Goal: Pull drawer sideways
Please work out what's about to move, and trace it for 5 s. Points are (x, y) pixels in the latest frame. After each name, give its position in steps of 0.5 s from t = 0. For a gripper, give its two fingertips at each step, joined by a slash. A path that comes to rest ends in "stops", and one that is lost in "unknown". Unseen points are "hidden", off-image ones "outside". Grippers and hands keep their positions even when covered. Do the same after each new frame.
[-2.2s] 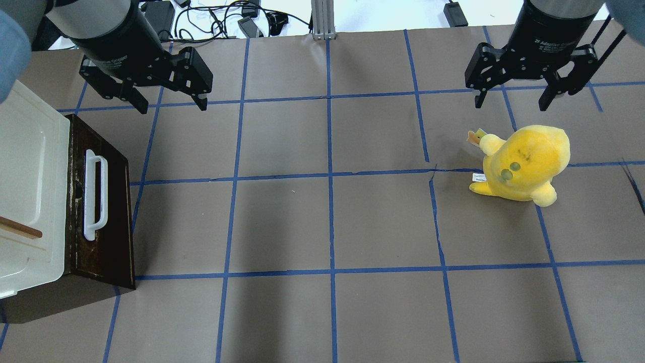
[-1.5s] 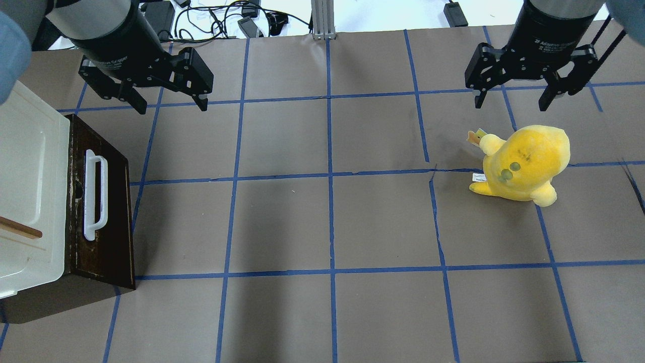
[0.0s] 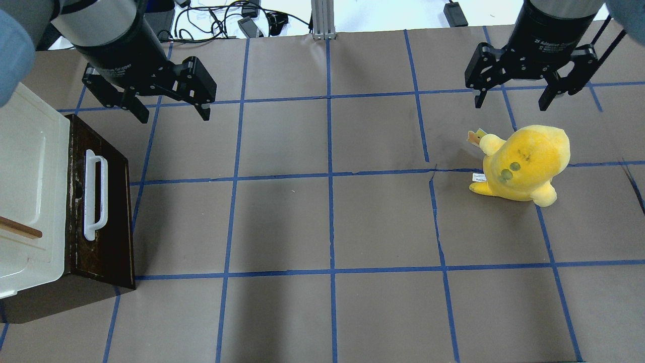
robot's left gripper: (150, 120)/(206, 116) (150, 121)/(206, 118) (147, 128)/(203, 126) (162, 152)/(215, 156) (171, 181)/(220, 185) (148, 188)/(192, 200) (121, 182)/(157, 205) (100, 179)/(133, 206) (88, 179)/(118, 203) (94, 190)/(104, 199) (95, 191)/(104, 198)

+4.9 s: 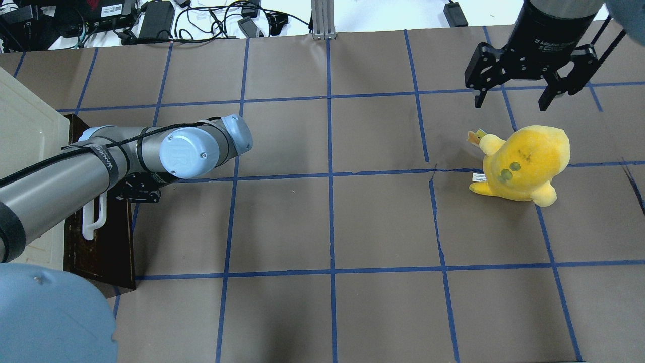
dark wooden drawer with white handle: (89, 198) (90, 198) (94, 197) (97, 196) (100, 196) (105, 196) (106, 195) (108, 195) (110, 195) (113, 195) (116, 194)
robot's left gripper: (95, 191)/(104, 199) (99, 188)/(108, 196) (108, 186)/(117, 194) (116, 185)/(124, 193) (125, 184)/(133, 191) (134, 183)/(141, 190) (138, 182)/(145, 190) (141, 178)/(148, 186) (146, 179)/(153, 186) (154, 178)/(160, 186) (161, 178)/(167, 187)

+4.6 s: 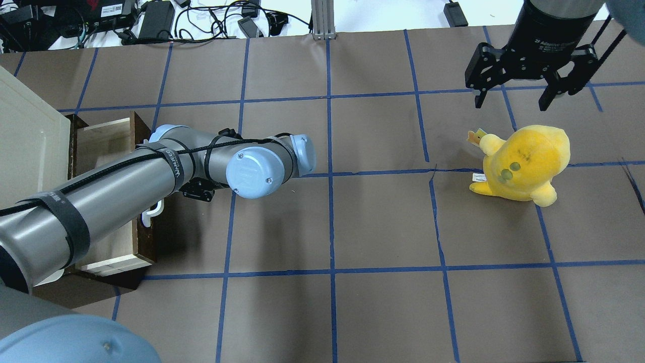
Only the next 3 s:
robot's left gripper: (155, 178)/(162, 186) (162, 178)/(168, 187) (166, 175)/(172, 183) (167, 171)/(174, 180) (170, 162)/(197, 190) (179, 169)/(222, 191) (190, 165)/(245, 176)

